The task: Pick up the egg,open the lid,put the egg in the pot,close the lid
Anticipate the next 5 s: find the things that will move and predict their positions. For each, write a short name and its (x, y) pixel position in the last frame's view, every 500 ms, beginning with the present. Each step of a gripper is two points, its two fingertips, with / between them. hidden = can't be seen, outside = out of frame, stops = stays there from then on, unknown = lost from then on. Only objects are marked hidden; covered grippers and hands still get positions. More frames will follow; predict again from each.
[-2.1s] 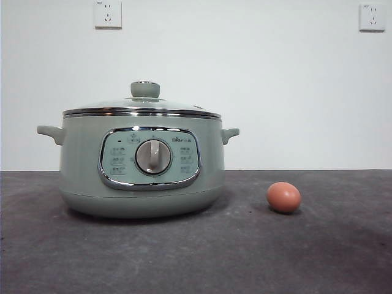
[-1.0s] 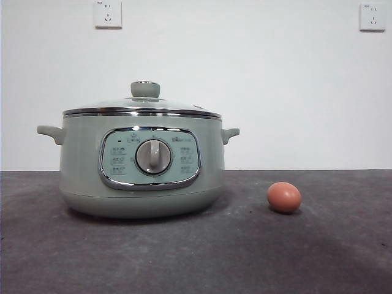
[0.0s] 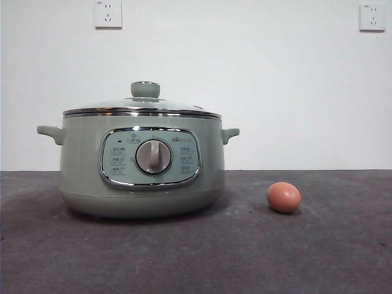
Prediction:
glass pot lid with knob: (142, 103) (142, 103) (142, 103) (142, 103) (142, 103) (142, 103) (142, 103) (142, 103) (132, 88) (83, 6) hidden
left gripper: outside outside outside outside outside (126, 80)/(164, 70) (129, 96)/(166, 91) (133, 96)/(160, 95) (132, 95)/(159, 94) outside outside
right gripper: outside outside outside outside outside outside outside outside outside (308, 50)/(358, 80) (268, 154)/(318, 162)

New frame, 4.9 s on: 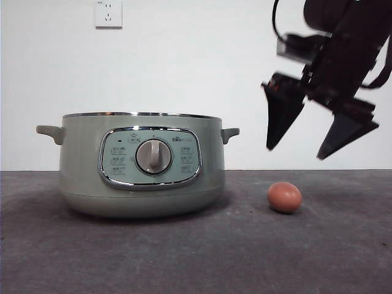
brown egg: (284, 197) (284, 197) (288, 197) (265, 138) (191, 74) hidden hidden hidden hidden hidden hidden
glass pot lid with knob: hidden hidden hidden hidden hidden hidden hidden hidden hidden (99, 31) (135, 83)
right gripper: (269, 149)/(319, 158) (261, 189)/(309, 192) (271, 199)/(304, 197) (249, 138)/(280, 139) (177, 72)/(206, 77) (134, 129)/(162, 132) (136, 145)/(167, 148) (133, 131)/(168, 135) outside outside outside

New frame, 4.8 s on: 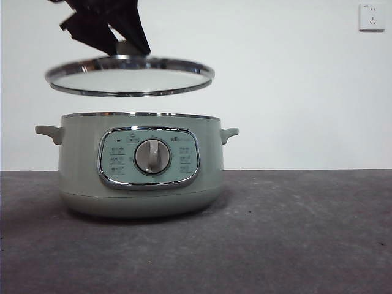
glass pot lid with knob: (130, 73) (143, 100) (143, 102) stops
left gripper: (119, 57)/(148, 53) (135, 94)/(160, 91) (135, 95)/(161, 93) (133, 96)/(160, 94) (125, 81)/(154, 76) (91, 32)/(127, 14) outside outside outside outside outside

